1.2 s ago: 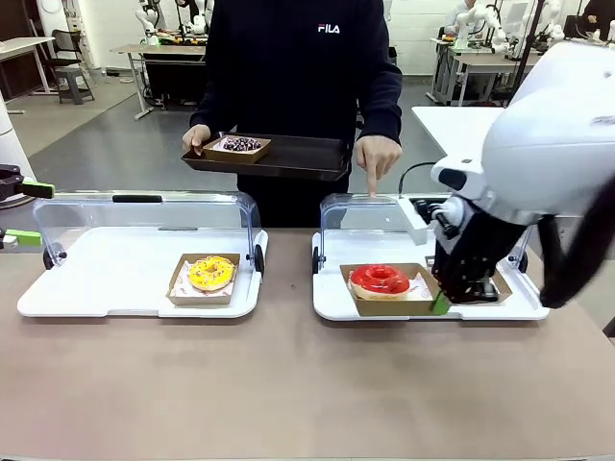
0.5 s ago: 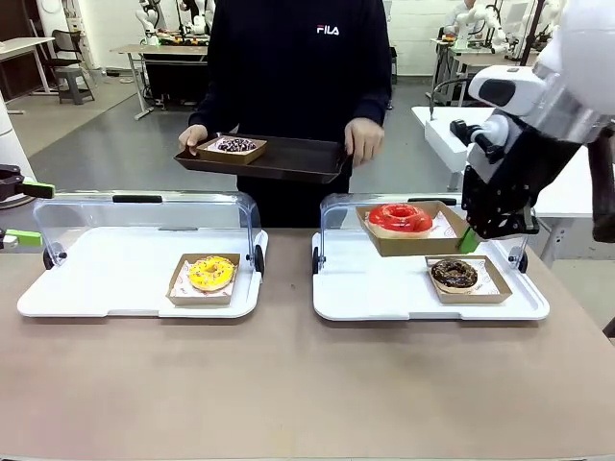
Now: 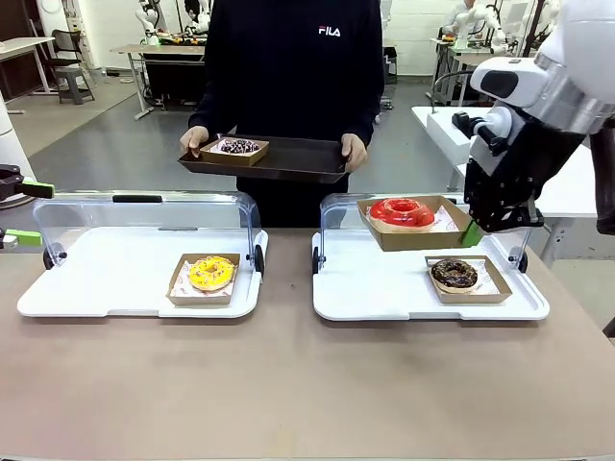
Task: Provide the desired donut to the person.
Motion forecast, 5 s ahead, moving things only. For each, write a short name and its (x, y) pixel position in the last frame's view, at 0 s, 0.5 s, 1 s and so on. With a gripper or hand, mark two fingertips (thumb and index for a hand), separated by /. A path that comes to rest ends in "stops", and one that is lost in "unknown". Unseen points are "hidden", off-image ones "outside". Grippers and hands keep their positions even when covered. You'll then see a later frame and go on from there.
red glazed donut in cardboard box: (415, 222) (415, 224) (414, 227) (414, 227) (414, 227) (374, 177) (342, 150) (328, 153) (327, 161) (327, 161) (337, 145)
dark serving tray: (265, 158) (264, 161) (262, 163) (261, 170) (269, 173) (272, 175) (275, 176) (277, 175) (277, 174) (276, 171) (294, 155)
white-sprinkled chocolate donut in cardboard box: (234, 151) (230, 153) (225, 155) (222, 163) (229, 168) (232, 169) (235, 170) (236, 169) (236, 168) (236, 165) (257, 151)
hand on the left: (193, 148)/(187, 155) (183, 148)/(182, 157) (172, 149)/(176, 159) (166, 157)/(172, 168) (168, 158)/(178, 173) (172, 161)/(182, 174) (175, 163)/(185, 175) (176, 162)/(187, 175) (177, 161)/(187, 174) (178, 159)/(187, 172) (204, 147)/(212, 161)
hand on the right: (345, 156)/(349, 169) (352, 158)/(354, 172) (359, 159)/(358, 175) (360, 163)/(358, 179) (368, 166)/(366, 181) (371, 168)/(368, 182) (375, 166)/(372, 182) (378, 163)/(374, 181) (379, 162)/(374, 181) (377, 158)/(372, 177) (381, 140)/(380, 156)
robot's right gripper: (466, 242)/(467, 243) (468, 246)/(468, 247) (468, 246)/(468, 247) (468, 246)/(468, 247) (468, 246)/(468, 247) (431, 195)/(431, 195) (371, 161)/(371, 161) (357, 172)/(357, 172) (354, 163)/(356, 173) (357, 121)/(361, 149) (418, 109)/(422, 149)

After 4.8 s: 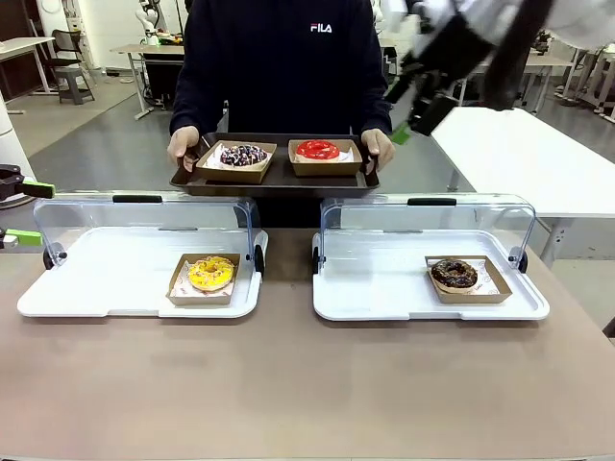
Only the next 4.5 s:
red glazed donut in cardboard box: (325, 157) (355, 127) (399, 109) (437, 108) hidden hidden hidden hidden (500, 158) (500, 158)
dark serving tray: (276, 165) (322, 139) (386, 123) (460, 136) (512, 170) stops
white-sprinkled chocolate donut in cardboard box: (236, 161) (289, 136) (367, 120) (464, 135) (530, 170) (530, 176) stops
hand on the left: (180, 156)/(187, 168) (240, 135)/(249, 151) (337, 125)/(340, 141) (463, 141)/(456, 154) (548, 173)/(543, 183) outside outside outside outside (387, 217)/(377, 228)
hand on the right: (374, 153)/(370, 171) (392, 120)/(395, 134) (421, 99)/(427, 108) (448, 95)/(452, 102) outside outside outside outside outside outside
robot's right gripper: (388, 103)/(392, 140) (468, 130)/(475, 176) (492, 154)/(501, 196) (501, 151)/(511, 195) (501, 151)/(510, 194) (501, 151)/(510, 194) (529, 154)/(539, 196) (547, 165)/(555, 200) (561, 162)/(562, 193) (563, 158)/(561, 189)

